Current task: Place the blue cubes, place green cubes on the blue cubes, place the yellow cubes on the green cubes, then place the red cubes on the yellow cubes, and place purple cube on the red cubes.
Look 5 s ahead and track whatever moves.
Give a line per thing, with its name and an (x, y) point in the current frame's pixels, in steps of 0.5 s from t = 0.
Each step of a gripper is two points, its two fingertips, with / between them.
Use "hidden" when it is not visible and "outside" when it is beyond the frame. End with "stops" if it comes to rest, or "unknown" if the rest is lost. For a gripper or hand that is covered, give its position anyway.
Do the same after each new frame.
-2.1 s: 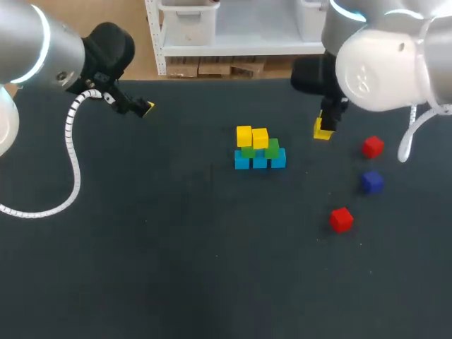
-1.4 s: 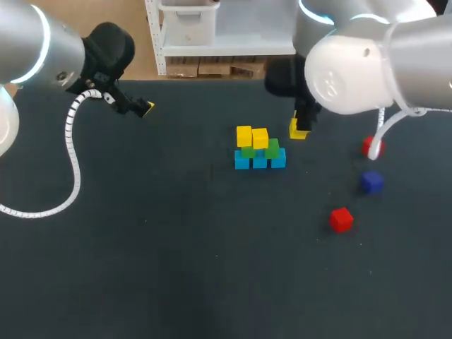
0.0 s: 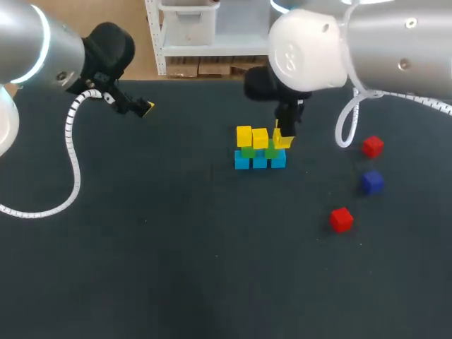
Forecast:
robot's right gripper: (285, 142)/(282, 133) (280, 142)/(277, 133) (278, 141)/(275, 131) (277, 142)/(274, 133) (278, 143)/(274, 130) (286, 139)/(282, 112) (309, 134)/(318, 108) (334, 137)/(349, 114) (347, 146)/(365, 124) (362, 154)/(384, 133) (367, 161)/(389, 142)

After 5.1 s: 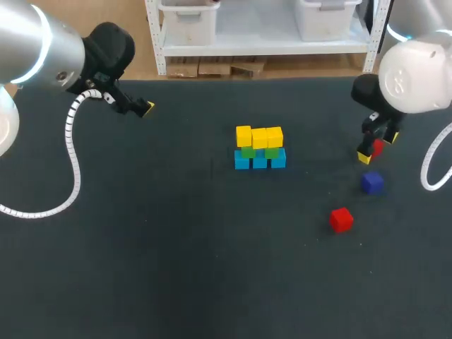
red cube: (373, 147) (367, 150) (358, 131) (339, 100) (317, 101) (294, 102) (276, 106) (265, 114) (257, 120) (254, 125) (253, 128)
robot's right gripper: (366, 161)/(389, 142) (370, 156)/(378, 149) (366, 138)/(372, 130) (347, 105)/(349, 95) (329, 87)/(328, 77) (298, 100)/(295, 90) (288, 111)/(283, 101) (276, 116)/(271, 107) (268, 123)/(263, 115) (265, 128)/(260, 120) (263, 130)/(258, 122)

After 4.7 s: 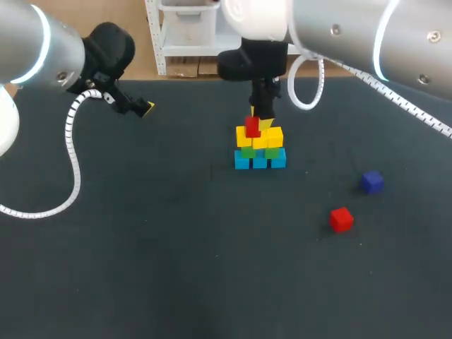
robot's right gripper: (263, 129)/(258, 121) (264, 130)/(259, 122) (263, 129)/(258, 122) (262, 129)/(258, 122) (263, 131)/(256, 121) (269, 118)/(259, 96) (296, 106)/(290, 83) (312, 128)/(303, 104) (313, 152)/(307, 123) (337, 170)/(327, 138) (346, 194)/(331, 160)

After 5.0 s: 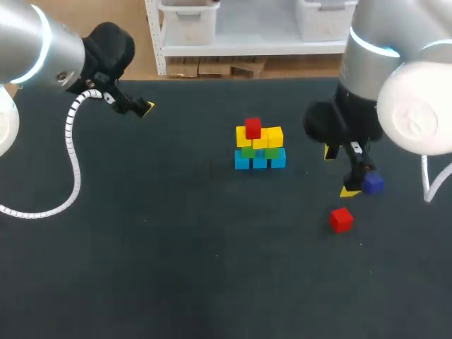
red cube: (341, 220) (341, 220) (341, 220) (341, 220) (341, 220) (342, 222) (342, 224) (343, 216) (345, 193) (326, 168) (307, 147)
robot's right gripper: (346, 194)/(331, 160) (359, 163)/(353, 130) (362, 163)/(355, 127) (344, 180)/(335, 147) (356, 212)/(340, 176) (355, 245)/(337, 207) (352, 239)/(336, 207) (348, 229)/(343, 216) (347, 198)/(342, 185) (330, 163)/(325, 150) (309, 153)/(304, 141)

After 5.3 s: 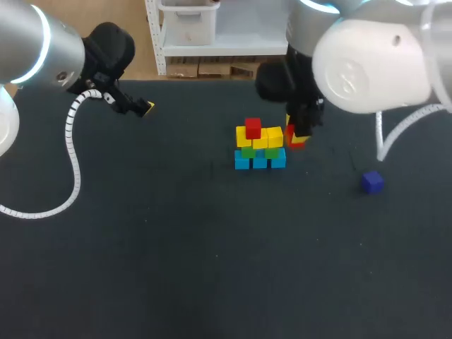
red cube: (295, 137) (288, 132) (281, 127) (274, 124) (272, 126) (271, 128) stops
robot's right gripper: (297, 140)/(293, 129) (287, 126)/(283, 116) (280, 124)/(276, 114) (276, 127)/(272, 118) (273, 130)/(269, 121) (271, 131)/(267, 122) (270, 132)/(266, 124) (271, 135)/(265, 121) (273, 136)/(265, 116) (270, 132)/(266, 121) (270, 132)/(266, 122)

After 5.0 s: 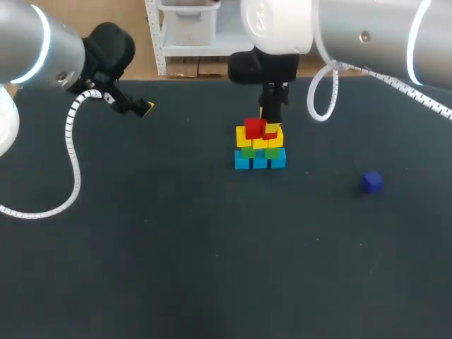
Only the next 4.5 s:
robot's right gripper: (270, 132)/(266, 122) (269, 131)/(266, 122) (269, 130)/(266, 122) (273, 138)/(264, 115) (269, 132)/(265, 123) (269, 131)/(265, 123) (269, 131)/(265, 122) (270, 133)/(264, 120) (276, 129)/(269, 103) (318, 129)/(315, 103)

